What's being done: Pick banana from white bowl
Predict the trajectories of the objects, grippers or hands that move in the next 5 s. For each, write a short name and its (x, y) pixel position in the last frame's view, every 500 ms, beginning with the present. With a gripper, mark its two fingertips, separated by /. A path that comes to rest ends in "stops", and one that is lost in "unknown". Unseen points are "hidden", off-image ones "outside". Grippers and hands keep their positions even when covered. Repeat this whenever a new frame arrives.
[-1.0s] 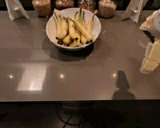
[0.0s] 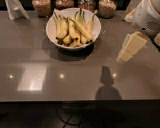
robot gripper: (121, 62)/(126, 19) (113, 55)/(121, 13) (106, 49)/(116, 7) (92, 39)/(104, 4) (85, 31)/(93, 3) (84, 29)/(92, 7) (84, 27)/(91, 10) (82, 27)/(89, 14) (80, 31)/(86, 19) (79, 32)/(85, 22) (79, 33)/(85, 23)

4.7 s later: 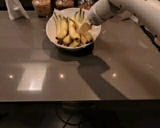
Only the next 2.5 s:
yellow banana: (82, 29) (82, 29) (82, 29) (84, 27) (86, 25) (87, 24)
robot gripper: (79, 32)/(85, 22) (79, 33)/(84, 23) (79, 33)/(84, 24) (81, 31)/(85, 23) (82, 27)/(86, 20) (82, 25)/(86, 18)

